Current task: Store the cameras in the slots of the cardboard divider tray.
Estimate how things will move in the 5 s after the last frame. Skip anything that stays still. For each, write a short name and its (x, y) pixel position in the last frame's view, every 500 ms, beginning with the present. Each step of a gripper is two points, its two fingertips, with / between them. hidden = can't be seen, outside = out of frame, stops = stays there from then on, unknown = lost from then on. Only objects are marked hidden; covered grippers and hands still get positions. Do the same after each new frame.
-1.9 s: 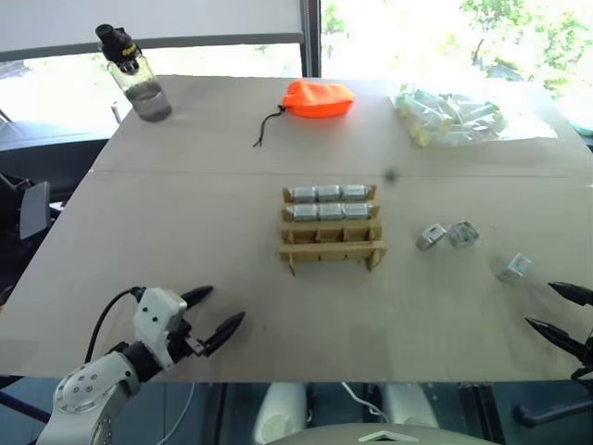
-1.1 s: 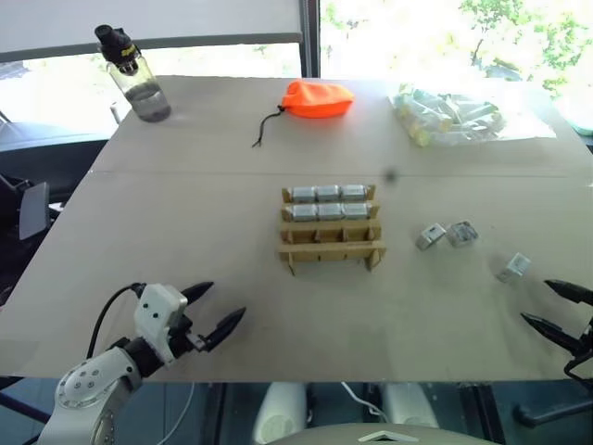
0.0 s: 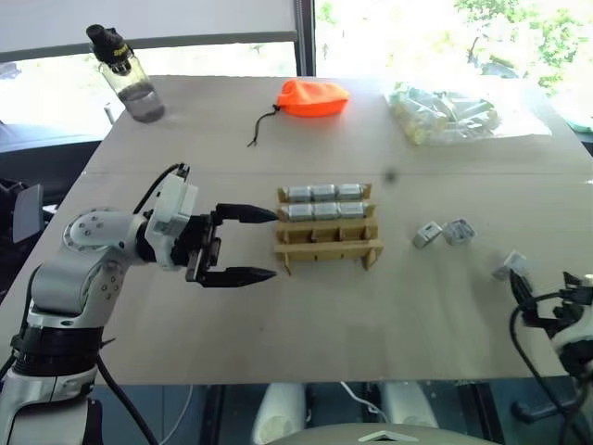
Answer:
small silver wrapped camera: (511, 266) (511, 266) (507, 261) (497, 214) (365, 208) (312, 228) (302, 233) (297, 235) (297, 235) (295, 234) (300, 233)
left gripper: (279, 217)/(277, 273) (284, 221)/(278, 280) (277, 221)/(273, 281) (271, 221)/(269, 279) (233, 227)/(248, 277) (205, 233)/(232, 279) (201, 235)/(231, 280) (202, 234)/(233, 280) (228, 225)/(250, 274) (260, 215)/(274, 266) (270, 218)/(282, 271)
right gripper: (511, 269)/(565, 273) (476, 258)/(524, 262) (492, 257)/(518, 259) (487, 213)/(508, 211) (362, 216)/(369, 199) (315, 236)/(311, 215) (303, 244)/(300, 220) (301, 244)/(296, 208) (359, 240)/(358, 194) (435, 239)/(450, 201) (446, 247)/(473, 223)

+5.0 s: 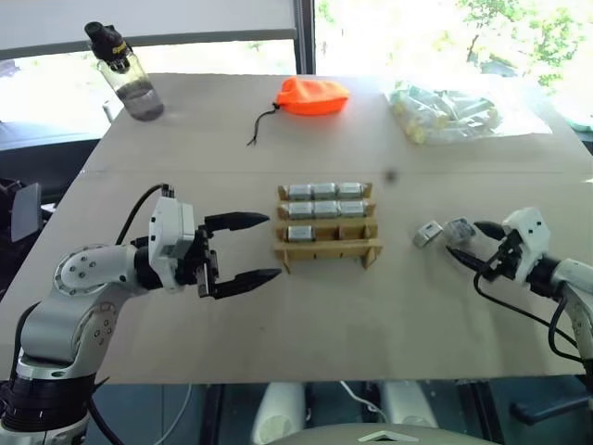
small silver wrapped camera: (459, 232) (459, 232) (458, 232) (471, 199) (436, 175) (361, 210) (338, 219) (334, 222) (331, 220) (328, 217) (326, 218)
left gripper: (270, 218)/(282, 271) (268, 213)/(280, 266) (271, 205)/(281, 260) (274, 200)/(284, 255) (284, 197)/(294, 245) (301, 200)/(310, 237) (319, 198)/(327, 230) (326, 207)/(334, 225) (325, 208)/(333, 223) (322, 205)/(330, 222) (319, 208)/(327, 226)
right gripper: (446, 247)/(473, 223) (441, 243)/(473, 229) (442, 241)/(470, 230) (457, 208)/(483, 198) (427, 185)/(445, 171) (363, 217)/(359, 195) (343, 226)/(333, 202) (340, 232)/(329, 206) (346, 244)/(342, 208) (359, 259)/(364, 210) (393, 288)/(407, 240)

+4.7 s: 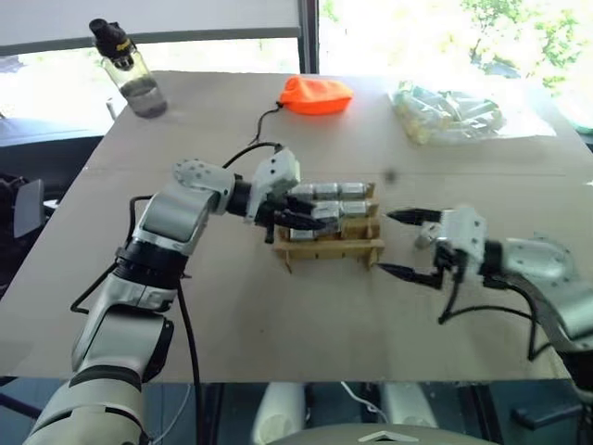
small silver wrapped camera: (325, 217) (327, 218) (329, 220) (331, 222) (329, 229) (330, 231) (327, 232) stops
left gripper: (318, 207)/(326, 225) (320, 208)/(328, 227) (322, 210)/(330, 228) (324, 212)/(332, 231) (323, 218)/(328, 240) (320, 210)/(324, 252) (285, 217)/(296, 266) (273, 225)/(291, 273) (261, 233)/(286, 280) (260, 243)/(283, 294) (265, 255)/(283, 312)
right gripper: (376, 265)/(385, 214) (403, 303)/(421, 256) (425, 332)/(451, 289) (426, 327)/(451, 284) (426, 322)/(453, 281) (432, 311)/(458, 270) (459, 281)/(468, 235) (452, 266)/(444, 226) (446, 251)/(421, 216) (440, 244)/(417, 216) (433, 235)/(418, 218)

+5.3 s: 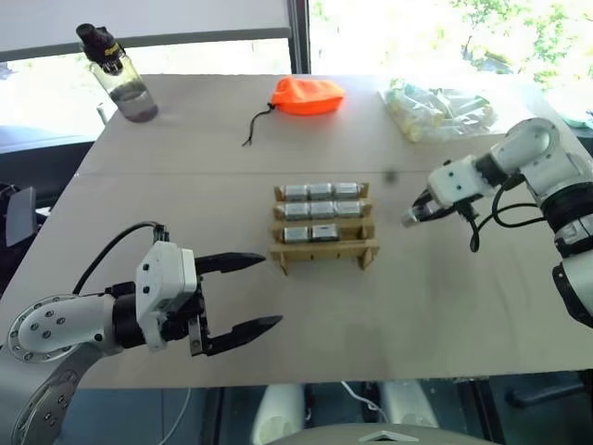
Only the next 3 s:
small silver wrapped camera: (415, 215) (371, 210) (351, 210) (351, 215) (356, 226) (355, 232) (355, 233)
left gripper: (266, 258)/(283, 317) (256, 249)/(273, 304) (251, 245)/(268, 298) (250, 247)/(267, 300) (250, 245)/(267, 297) (250, 242)/(268, 295) (236, 258)/(260, 302)
right gripper: (420, 221)/(411, 207) (372, 220)/(371, 201) (350, 221)/(352, 200) (351, 225)/(352, 205) (355, 236)/(356, 216) (362, 252)/(357, 213) (396, 260)/(394, 220)

